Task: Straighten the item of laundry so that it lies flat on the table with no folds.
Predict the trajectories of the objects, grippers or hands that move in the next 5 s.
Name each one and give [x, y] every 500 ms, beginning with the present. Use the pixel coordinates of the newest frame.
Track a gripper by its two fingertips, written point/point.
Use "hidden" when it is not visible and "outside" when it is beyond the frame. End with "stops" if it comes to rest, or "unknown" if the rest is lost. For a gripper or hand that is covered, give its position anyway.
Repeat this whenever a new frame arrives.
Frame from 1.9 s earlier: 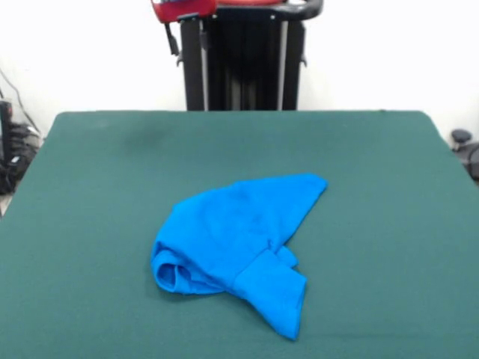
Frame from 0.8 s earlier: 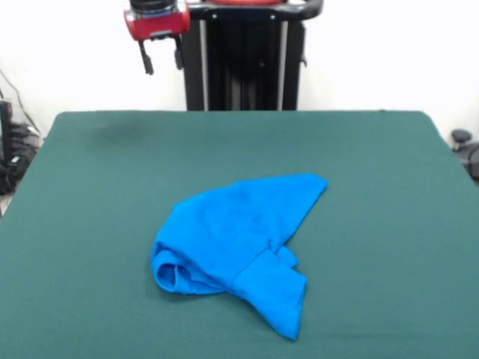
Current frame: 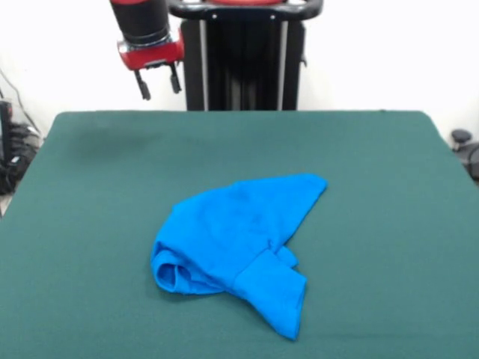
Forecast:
gripper: [175, 94]/[153, 99] [166, 102]/[143, 106] [158, 114]/[135, 119] [160, 126]/[136, 131] [169, 144]/[144, 149] [171, 153]/[146, 158] [160, 157]/[133, 162] [163, 173]/[135, 178] [182, 193]/[154, 199] [183, 204]/[154, 210] [174, 212]/[144, 219]

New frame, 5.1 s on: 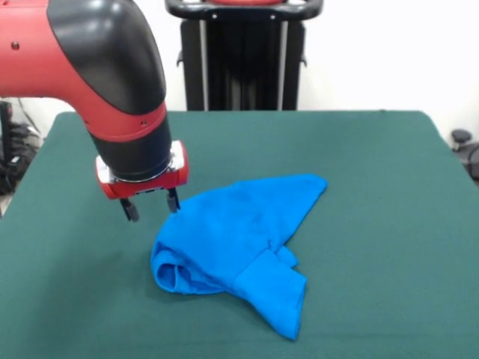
gripper: [174, 213]/[144, 219] [171, 217]/[141, 225] [183, 222]/[155, 230] [195, 229]/[167, 237] [213, 237]/[185, 246] [210, 226]/[181, 235] [187, 225]/[187, 225] [187, 225]/[187, 225] [193, 229]/[177, 233] [200, 234]/[167, 242] [207, 239]/[173, 247]

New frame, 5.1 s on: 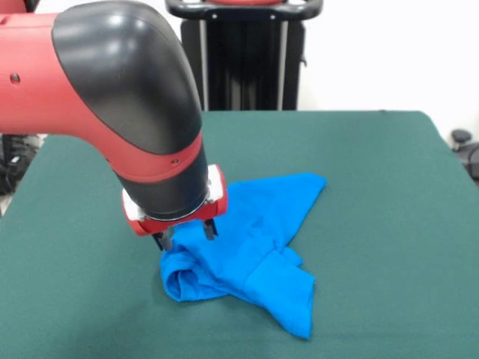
blue T-shirt: [244, 243] [244, 243] [244, 243] [243, 244] [243, 243] [244, 243] [244, 243] [246, 239] [243, 228] [243, 226] [241, 223]
gripper: [211, 240]/[178, 248] [217, 245]/[186, 253] [220, 250]/[190, 258] [220, 261]/[191, 269] [207, 267]/[207, 267] [206, 268]/[206, 268] [207, 264]/[207, 264] [218, 227]/[218, 227] [229, 200]/[229, 200] [234, 199]/[234, 199] [231, 190]/[231, 190]

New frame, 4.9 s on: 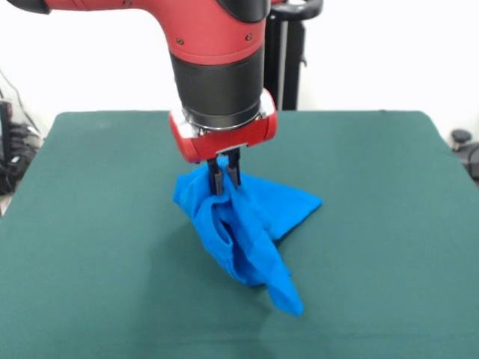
blue T-shirt: [241, 222] [239, 226] [240, 219] [230, 188] [231, 162] [239, 159] [251, 146] [259, 127] [260, 117] [265, 102] [269, 80]
gripper: [231, 190]/[231, 190] [230, 198]/[230, 198] [233, 185]/[233, 185] [244, 125]/[244, 125] [249, 92]/[249, 92] [261, 91]/[261, 91] [274, 84]/[274, 84] [281, 58]/[281, 58] [281, 47]/[281, 47] [284, 39]/[284, 39] [291, 9]/[291, 9]

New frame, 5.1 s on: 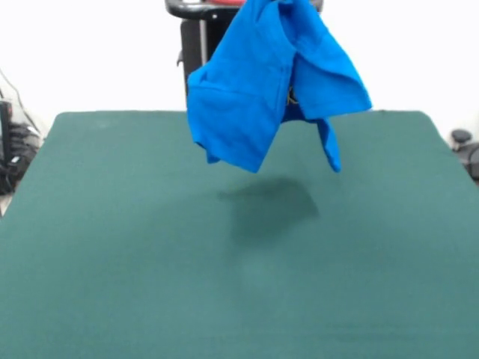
blue T-shirt: [270, 75] [269, 60] [262, 199] [262, 203] stops
gripper: outside outside outside outside outside [278, 68]/[250, 70] [268, 110]/[243, 114] [271, 113]/[247, 117] [286, 124]/[263, 129] [287, 143]/[264, 149] [288, 156]/[265, 162]

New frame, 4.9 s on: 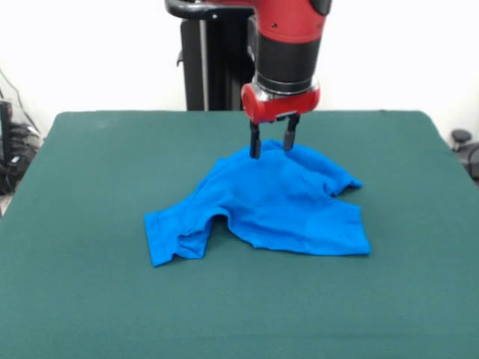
gripper: [287, 151]/[263, 157] [291, 167]/[267, 173] [290, 177]/[267, 184] [293, 176]/[269, 183] [307, 176]/[280, 183] [317, 185]/[290, 192] [316, 197]/[290, 204] [317, 211]/[292, 219] [318, 229]/[293, 237] [321, 235]/[296, 243] [326, 248]/[300, 255]

